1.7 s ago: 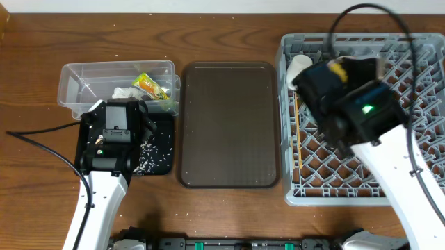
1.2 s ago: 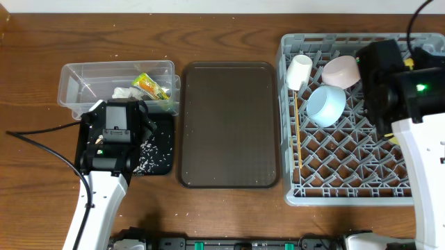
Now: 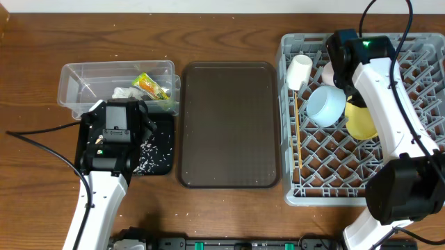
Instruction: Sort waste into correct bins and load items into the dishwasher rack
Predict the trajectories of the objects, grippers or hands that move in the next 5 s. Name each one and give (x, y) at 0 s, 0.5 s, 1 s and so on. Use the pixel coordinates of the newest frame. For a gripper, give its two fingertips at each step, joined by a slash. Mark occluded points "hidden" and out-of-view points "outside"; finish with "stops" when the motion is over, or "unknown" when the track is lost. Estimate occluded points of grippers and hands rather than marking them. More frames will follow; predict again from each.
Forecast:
yellow plate: (366, 108) (366, 114) stops
robot's right gripper: (397, 100)/(397, 100) (386, 98)/(389, 98) (379, 98)/(407, 94) (339, 77)/(369, 74) (300, 69)/(335, 67) (298, 70)/(333, 68) (298, 70)/(333, 68) (298, 70)/(332, 68) (298, 70)/(333, 68) (325, 53)/(369, 50) (351, 107)/(402, 105)

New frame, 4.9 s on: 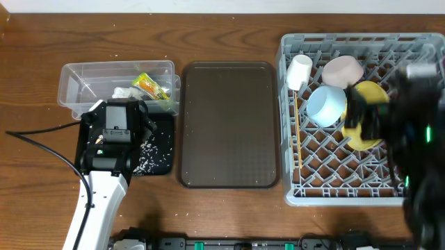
robot's left gripper: (115, 140)/(139, 118) (115, 140)/(139, 118) (115, 140)/(139, 118) (115, 140)/(139, 118) (115, 140)/(139, 118) (115, 140)/(139, 118) (115, 140)/(139, 118) (112, 156)/(136, 132) (114, 175)/(137, 152) (114, 153)/(132, 134) (111, 151)/(130, 135)
robot's right gripper: (349, 92)/(401, 89) (347, 135)/(393, 133) (328, 136)/(365, 136) (321, 142)/(356, 142) stops

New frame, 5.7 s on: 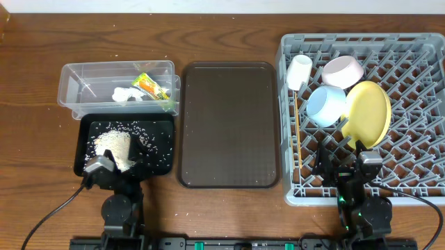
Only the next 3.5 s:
robot's left gripper: (109, 150)/(135, 136) (131, 139)/(166, 144) (134, 138)/(169, 145) (128, 139)/(163, 144) stops

